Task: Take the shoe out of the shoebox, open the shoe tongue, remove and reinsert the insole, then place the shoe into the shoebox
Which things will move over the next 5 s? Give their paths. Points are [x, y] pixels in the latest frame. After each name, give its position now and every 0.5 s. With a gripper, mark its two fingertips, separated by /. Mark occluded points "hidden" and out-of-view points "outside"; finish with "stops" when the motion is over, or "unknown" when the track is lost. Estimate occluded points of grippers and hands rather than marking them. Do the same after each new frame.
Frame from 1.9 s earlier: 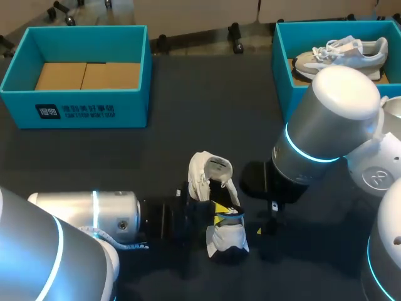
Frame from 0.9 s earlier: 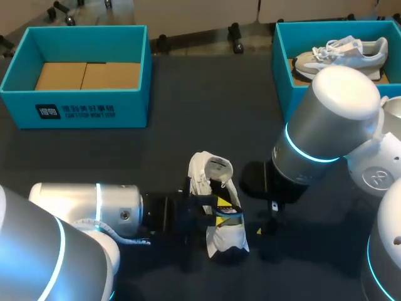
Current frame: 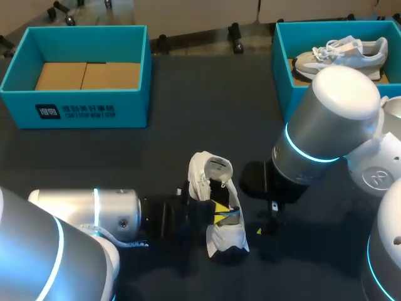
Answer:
robot's left gripper: [227, 211]/[227, 213] [229, 209]/[229, 213] [229, 209]/[228, 216] [225, 213]/[225, 215] [228, 206]/[226, 217] [216, 205]/[211, 218] [205, 203]/[204, 205] [205, 205]/[204, 205] [207, 206]/[206, 206] [212, 202]/[211, 202] [215, 207]/[215, 207]
robot's right gripper: [262, 232]/[260, 200] [262, 232]/[260, 200] [262, 232]/[260, 200] [262, 232]/[260, 200] [262, 232]/[260, 200] [262, 232]/[260, 200] [267, 233]/[264, 201] [300, 236]/[294, 202] [316, 235]/[309, 200] [344, 226]/[331, 192] [355, 225]/[340, 190]

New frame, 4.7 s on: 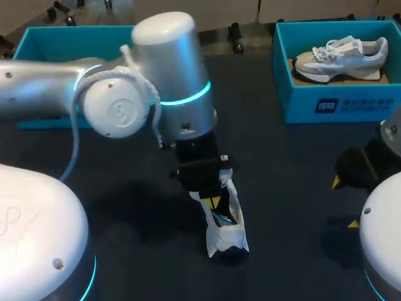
robot's left gripper: [214, 205]/[213, 206] [216, 208]/[216, 208] [216, 213]/[216, 213] [213, 218]/[212, 218] [216, 224]/[215, 224] [225, 225]/[225, 225] [214, 226]/[214, 226] [220, 227]/[219, 227] [214, 226]/[213, 226] [223, 226]/[222, 226] [221, 226]/[220, 226]

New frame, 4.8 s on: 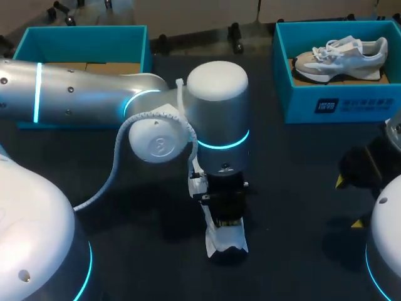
robot's left gripper: [227, 223]/[227, 223] [219, 229]/[218, 229] [225, 221]/[224, 221] [227, 214]/[226, 214] [228, 208]/[224, 209] [237, 202]/[208, 209] [242, 188]/[209, 197] [239, 174]/[205, 184] [234, 158]/[200, 168] [233, 140]/[201, 151] [223, 144]/[212, 147]

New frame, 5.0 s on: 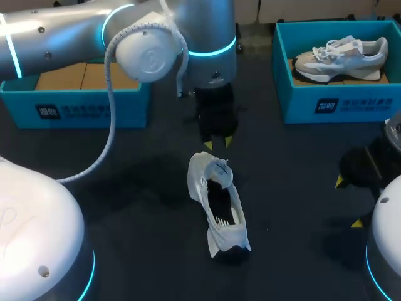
robot's left gripper: [223, 144]/[212, 147] [218, 164]/[208, 166] [217, 180]/[208, 182] [221, 180]/[211, 182] [215, 192]/[205, 194] [218, 195]/[208, 196] [226, 193]/[215, 195] [222, 170]/[203, 181] [228, 170]/[197, 190] [218, 174]/[199, 202] [214, 183]/[214, 213]

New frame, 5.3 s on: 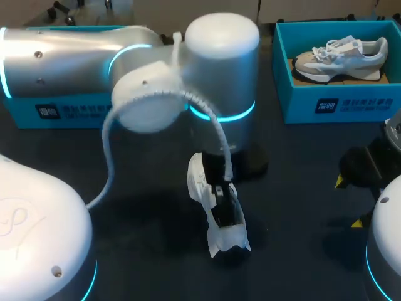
white sneaker: [219, 206] [219, 206] [219, 206] [219, 206] [219, 206] [220, 204] [222, 187] [213, 146] [194, 95] [168, 45] [148, 22]
black insole with blue underside: [219, 204] [219, 204] [219, 204] [219, 204] [219, 204] [220, 202] [224, 186] hidden hidden hidden hidden
robot's left gripper: [217, 195]/[225, 227] [218, 207]/[226, 240] [228, 221]/[238, 254] [230, 230]/[239, 263] [231, 237]/[238, 264] [233, 248]/[235, 255] [236, 231]/[238, 237] [226, 189]/[227, 194] [203, 127]/[204, 132] [173, 72]/[174, 77] [158, 46]/[158, 49]

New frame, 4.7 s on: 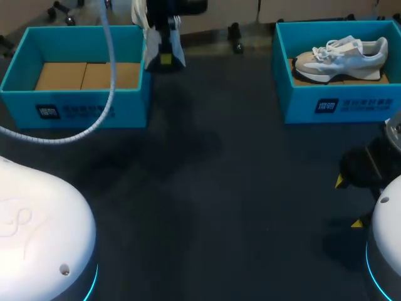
white sneaker: [158, 28] [142, 19] [125, 10] [109, 2] [83, 2] [86, 1] [81, 4] [82, 8] [82, 12] [82, 16] [83, 31]
robot's left gripper: [165, 58]/[165, 62] [159, 44]/[160, 48] [145, 24]/[146, 27] [109, 3]/[109, 5] [80, 1]/[79, 4] outside/[79, 2] [62, 11]/[59, 14] [58, 15]/[53, 17] [39, 22]/[34, 23] [35, 25]/[29, 26] [35, 36]/[30, 36]

